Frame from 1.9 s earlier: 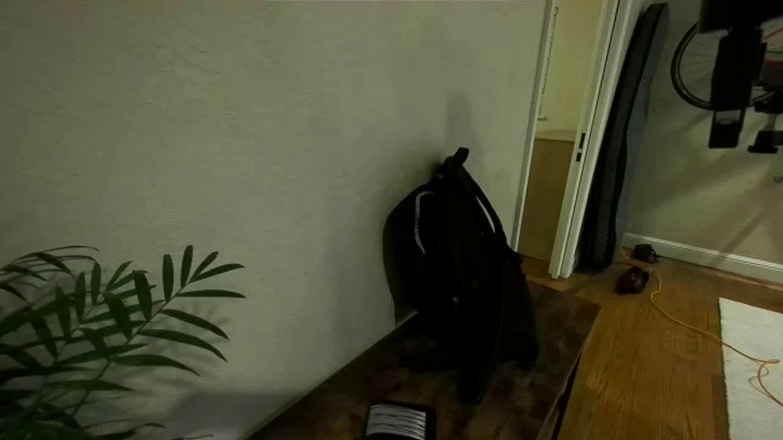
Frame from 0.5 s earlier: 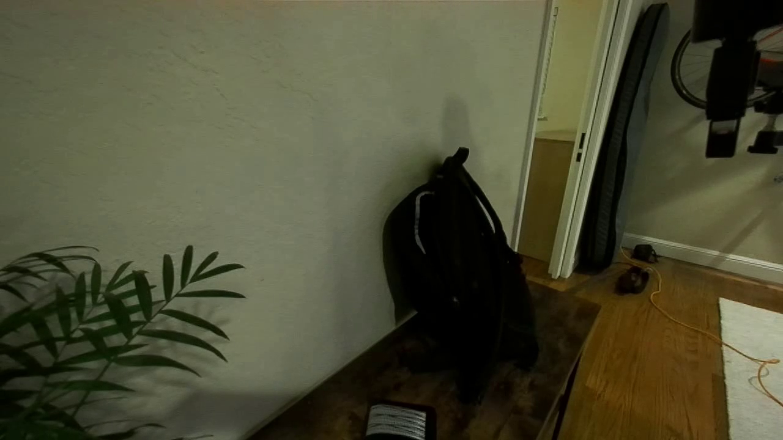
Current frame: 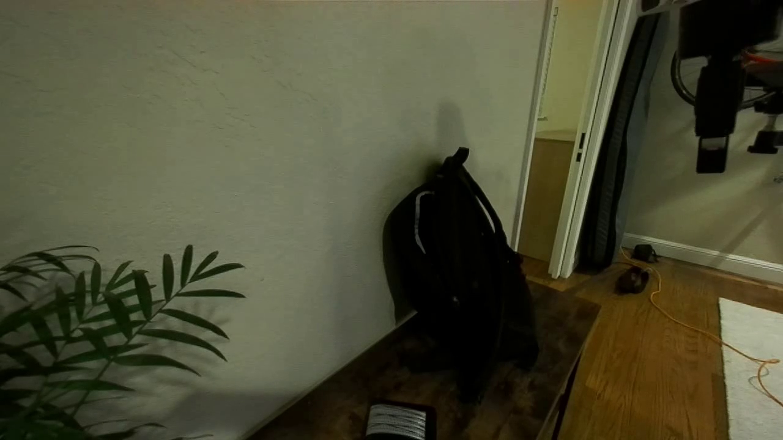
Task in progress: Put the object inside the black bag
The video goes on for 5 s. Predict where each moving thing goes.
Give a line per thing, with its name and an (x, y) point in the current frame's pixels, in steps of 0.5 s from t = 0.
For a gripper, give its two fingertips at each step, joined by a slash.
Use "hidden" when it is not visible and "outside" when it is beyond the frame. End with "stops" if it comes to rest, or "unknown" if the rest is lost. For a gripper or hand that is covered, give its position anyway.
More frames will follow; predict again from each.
gripper: (713, 154)/(709, 171) (687, 165)/(685, 186) (660, 181)/(662, 207) (623, 199)/(624, 230) (594, 208)/(590, 240) (594, 213)/(590, 245) (581, 238)/(577, 274) (560, 260)/(555, 301) (537, 281)/(529, 328) (526, 309)/(517, 361) (514, 331)/(508, 389)

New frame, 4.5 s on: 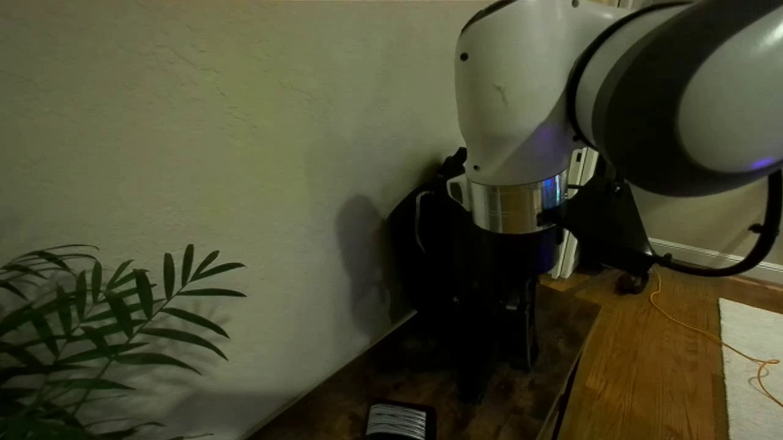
gripper: (526, 311)/(517, 363) (513, 332)/(507, 390) (488, 349)/(480, 409) (457, 357)/(444, 417) (453, 359)/(439, 418) (458, 360)/(444, 416) (453, 375)/(439, 433) (445, 402)/outside (431, 403)/outside (420, 407)/outside (413, 404)/outside

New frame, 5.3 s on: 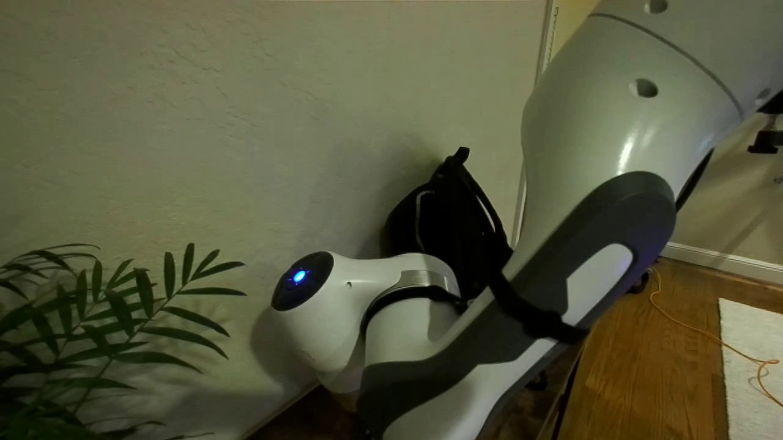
black and white striped case: hidden hidden hidden hidden hidden hidden hidden (389, 418) (386, 410) (391, 397) (396, 382)
gripper: (411, 403)/outside (410, 401)/outside (407, 397)/outside (406, 410)/outside (401, 420)/(400, 425) (398, 415)/(397, 420) (393, 406)/(392, 409) (391, 393)/(390, 397) (392, 384)/(390, 388) (397, 376)/(394, 380) (401, 365)/(399, 368)

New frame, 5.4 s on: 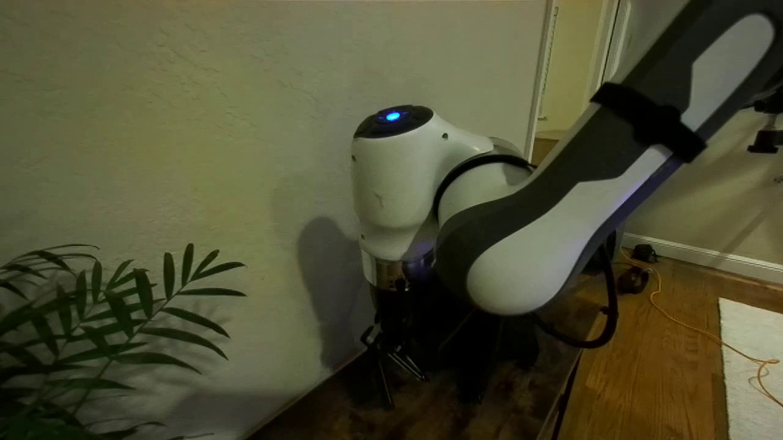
black and white striped case: (394, 364) (398, 340) (404, 309) (413, 291) (422, 274) (432, 259) (440, 252) (442, 250) (440, 252) stops
gripper: (402, 348)/(400, 351) (404, 327)/(401, 329) (410, 301)/(407, 303) (420, 272)/(417, 273) (428, 250)/(425, 251) (437, 238)/(434, 239) (444, 225)/(441, 225) (449, 224)/(446, 224) (446, 225)/(443, 225) (440, 229)/(437, 229) (439, 231)/(436, 231)

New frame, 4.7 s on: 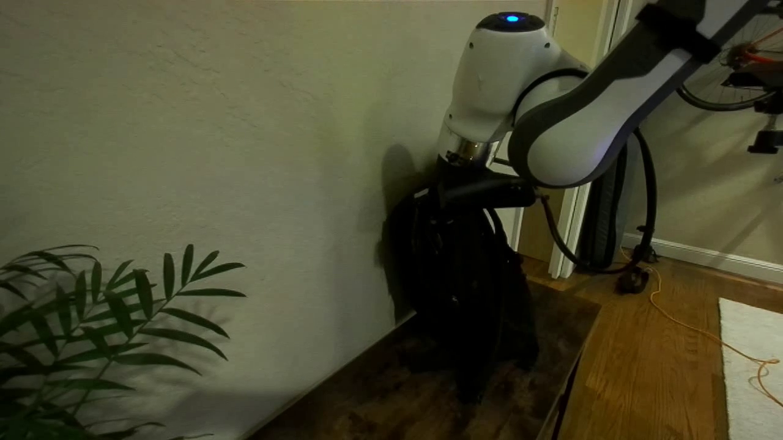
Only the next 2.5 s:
black and white striped case: (438, 255) (441, 259) (451, 260) (453, 268) (454, 276) (455, 282)
gripper: (439, 229)/(436, 230) (440, 231)/(438, 231) (449, 232)/(442, 232) (457, 232)/(429, 230) (458, 242)/(415, 241) (455, 263)/(410, 266)

